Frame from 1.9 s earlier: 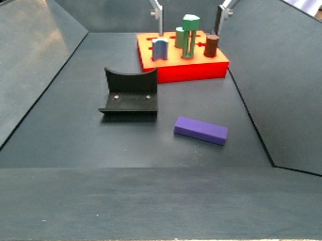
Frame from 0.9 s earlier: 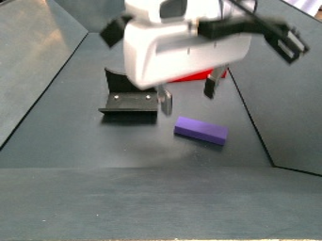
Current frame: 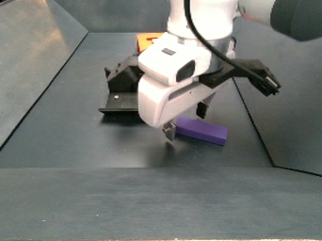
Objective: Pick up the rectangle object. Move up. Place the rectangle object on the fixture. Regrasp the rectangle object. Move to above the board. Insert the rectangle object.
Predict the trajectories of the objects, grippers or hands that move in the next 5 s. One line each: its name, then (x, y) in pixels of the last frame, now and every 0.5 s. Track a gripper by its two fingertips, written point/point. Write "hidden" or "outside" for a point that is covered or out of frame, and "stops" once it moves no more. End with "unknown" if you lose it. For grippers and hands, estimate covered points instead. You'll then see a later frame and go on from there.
purple rectangular block: (201, 131) (201, 135) (201, 136) (202, 132) (205, 119) (209, 102) (213, 85) (221, 58) (181, 41) (156, 37) (132, 34)
gripper: (172, 137)/(198, 118) (180, 133)/(191, 125) (179, 134)/(191, 126) (180, 132)/(192, 124) (181, 116)/(194, 108) (181, 100)/(195, 93) (184, 79)/(199, 72) (186, 54)/(202, 48) (157, 36)/(177, 34) (135, 29)/(155, 31) (119, 28)/(139, 30)

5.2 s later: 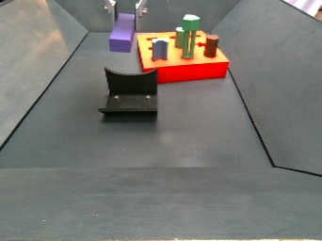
purple rectangular block: (123, 33) (125, 34) (128, 34) (130, 40) (130, 61) (130, 83) (130, 87) stops
gripper: (116, 26)/(136, 28) (119, 23)/(138, 25) (119, 21)/(139, 22) (122, 30)/(141, 30) (123, 63)/(139, 62) (122, 76)/(138, 76) (112, 75)/(147, 75) (106, 52)/(145, 53) (102, 26)/(144, 25) (106, 5)/(147, 3) (105, 9)/(147, 5)

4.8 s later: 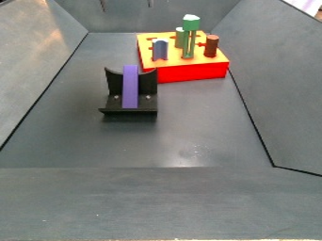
purple rectangular block: (130, 87) (130, 87) (130, 87) (130, 87) (130, 87) (130, 87) (130, 87) (130, 87) (130, 85) (129, 77) (121, 48)
gripper: (105, 8)/(147, 5) (105, 11)/(147, 5) (105, 10)/(148, 6) (105, 8)/(150, 6) (104, 6)/(150, 3) (109, 27)/(152, 24) (113, 57)/(152, 54) (115, 79)/(151, 77) (114, 81)/(150, 79) (122, 77)/(139, 76) (113, 49)/(132, 47)

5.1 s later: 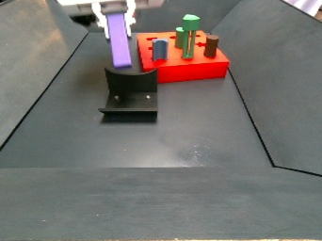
purple rectangular block: (119, 41) (109, 11) (103, 2) hidden hidden hidden hidden hidden (148, 8) (145, 19) (149, 22)
gripper: (111, 41)/(129, 39) (98, 6)/(120, 5) outside outside outside outside outside outside (139, 5)/(152, 4) (137, 16)/(149, 16) (143, 20)/(155, 19)

